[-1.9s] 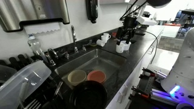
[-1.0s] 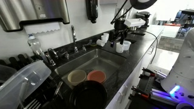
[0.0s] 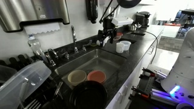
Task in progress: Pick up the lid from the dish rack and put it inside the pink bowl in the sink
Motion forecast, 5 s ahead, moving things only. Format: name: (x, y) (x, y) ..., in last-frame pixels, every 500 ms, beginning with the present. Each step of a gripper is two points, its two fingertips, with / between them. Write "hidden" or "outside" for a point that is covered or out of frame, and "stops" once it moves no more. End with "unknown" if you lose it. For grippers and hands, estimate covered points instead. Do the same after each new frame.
gripper: (111, 43)/(102, 46) (95, 43)/(85, 46) (95, 43)/(85, 46) (92, 42)/(81, 45) (76, 42)/(65, 45) (69, 44)/(57, 47) (67, 44)/(55, 47) (50, 48)/(34, 52) (43, 53)/(25, 58) (46, 58)/(30, 64) (48, 61)/(32, 67)

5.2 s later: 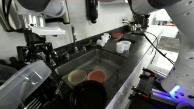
small clear round lid: (34, 67) (34, 67) (32, 66) (34, 60) (44, 51) (61, 48) (76, 52) (92, 55) (100, 57) (101, 58) (100, 63)
gripper: (48, 62)/(33, 68) (43, 66)/(35, 69) (39, 66)/(34, 68) (39, 60)/(34, 62) (49, 49)/(45, 50) (65, 47)/(63, 49) (84, 51)/(82, 53) (96, 55)/(95, 57) (101, 55)/(100, 57) (101, 55)/(100, 57) (103, 62)/(102, 64)

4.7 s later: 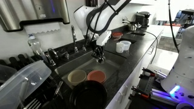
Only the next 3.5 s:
small clear round lid: (101, 60) (99, 67) (95, 73) (95, 75) (96, 77) (97, 79) stops
gripper: (102, 58)/(101, 60) (101, 65)/(100, 67) (98, 71)/(96, 73) (97, 74)/(96, 76) (99, 75)/(97, 78) (98, 71)/(95, 78) (97, 67)/(93, 74) (97, 66)/(92, 72)

